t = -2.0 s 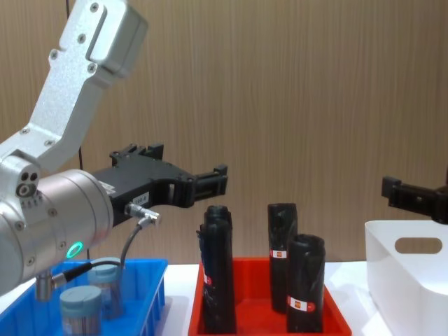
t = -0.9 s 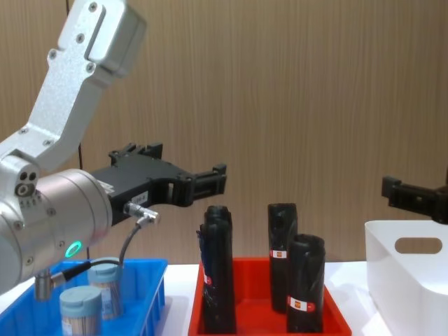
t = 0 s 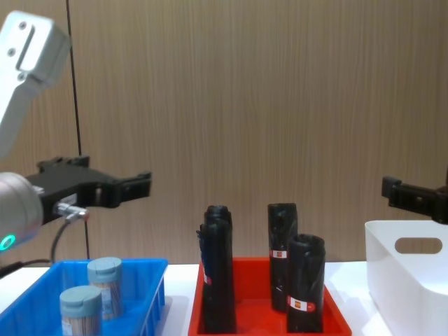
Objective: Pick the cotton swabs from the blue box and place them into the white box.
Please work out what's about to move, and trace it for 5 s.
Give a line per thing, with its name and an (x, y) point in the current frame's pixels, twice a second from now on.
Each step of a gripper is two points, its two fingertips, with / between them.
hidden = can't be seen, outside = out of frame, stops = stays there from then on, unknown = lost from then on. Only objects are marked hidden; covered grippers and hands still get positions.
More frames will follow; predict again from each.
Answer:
cotton swab jar with blue lid: (82, 321) (82, 321) (82, 321) (82, 321) (82, 321) (82, 321) (82, 321) (82, 319) (81, 316) (96, 272) (113, 232)
left gripper: (146, 179)/(84, 163) (110, 209)/(48, 197) (106, 236)/(44, 228) (102, 264)/(41, 260) (100, 284)/(43, 279) (104, 295)/(50, 290) (108, 302)/(56, 295) (108, 304)/(63, 296) (102, 302)/(71, 295) (115, 258)/(80, 253) (130, 218)/(93, 213)

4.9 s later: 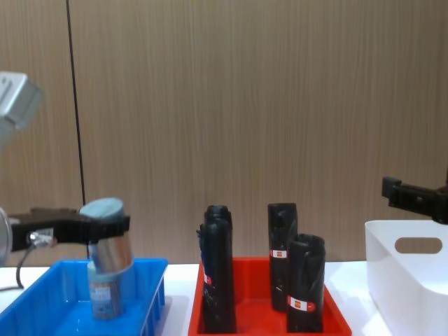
cotton swab jar with blue lid: (108, 237) (134, 213) (160, 189) (174, 183) (180, 189) (188, 199) (193, 207) stops
left gripper: (125, 223)/(88, 218) (147, 199)/(112, 192) (170, 175)/(136, 165) (181, 168)/(148, 157) (184, 174)/(153, 161) (192, 185)/(161, 170) (197, 191)/(166, 175) (198, 193)/(168, 177) stops
right gripper: (387, 187)/(447, 176) (387, 187)/(447, 176) (387, 187)/(447, 176) (387, 187)/(447, 176) (387, 187)/(447, 176) (387, 187)/(447, 176) (385, 186)/(447, 175) (369, 189)/(429, 173) (341, 200)/(393, 179) (303, 216)/(349, 190) (264, 233)/(307, 203)

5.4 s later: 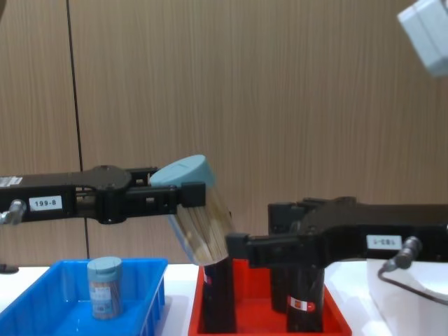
cotton swab jar with blue lid: (195, 209) (195, 209) (195, 209) (195, 210) (194, 209) (193, 208) (193, 207) (213, 202) (258, 192) (334, 167) (388, 174)
left gripper: (199, 195)/(169, 177) (199, 195)/(169, 177) (199, 195)/(169, 177) (199, 195)/(169, 177) (199, 195)/(170, 177) (200, 196)/(171, 177) (200, 197)/(173, 177) (200, 198)/(177, 176) stops
right gripper: (233, 246)/(274, 213) (202, 248)/(247, 211) (178, 248)/(229, 208) (166, 253)/(214, 209) (167, 249)/(208, 210) (168, 246)/(202, 210) (169, 243)/(196, 211) (189, 236)/(219, 205) (235, 221)/(267, 193) (312, 193)/(346, 172) (365, 197)/(402, 180)

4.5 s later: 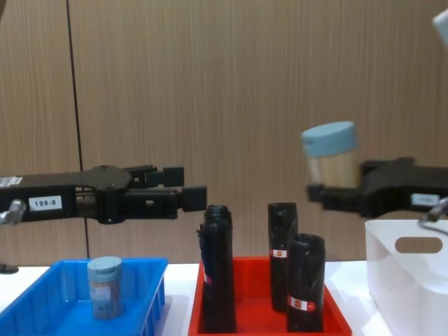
cotton swab jar with blue lid: (334, 167) (388, 174) (434, 187) (443, 211) hidden hidden hidden hidden hidden hidden hidden
left gripper: (200, 199)/(178, 176) (200, 199)/(178, 176) (200, 199)/(178, 176) (200, 199)/(178, 176) (201, 199)/(179, 177) (209, 202)/(181, 179) (222, 205)/(184, 181) (233, 205)/(186, 182) (231, 196)/(179, 173) (230, 186)/(172, 164) (226, 176)/(163, 155)
right gripper: (312, 193)/(346, 172) (365, 197)/(402, 180) (411, 206)/(447, 192) (421, 230)/(447, 217) (421, 235)/(447, 220) (415, 232)/(447, 217) (402, 222)/(447, 207) (392, 213)/(447, 198) (390, 202)/(447, 189) (388, 191)/(447, 179) (387, 187)/(447, 176)

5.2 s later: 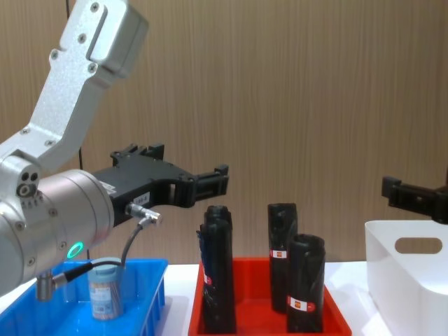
black garbage bag roll: (305, 286) (305, 286) (305, 286) (305, 286) (305, 286) (305, 286) (305, 286) (306, 276) (306, 261) (307, 245) (337, 183)
right gripper: (387, 187)/(447, 176) (378, 194)/(439, 181) (365, 205)/(426, 190) (337, 234)/(393, 218) (315, 257)/(366, 240) (301, 268)/(347, 250) (293, 270)/(332, 252) (291, 257)/(326, 240) (293, 235)/(325, 218) (295, 212)/(325, 197) (329, 147)/(358, 138)

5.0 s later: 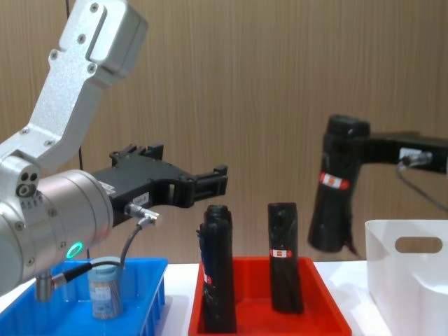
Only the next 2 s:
black garbage bag roll: (337, 183) (387, 162) (408, 188) (429, 213) (430, 249)
right gripper: (329, 147)/(358, 138) (377, 126)/(407, 118) (397, 152)/(426, 145) (417, 178)/(444, 171) (414, 194)/(447, 183)

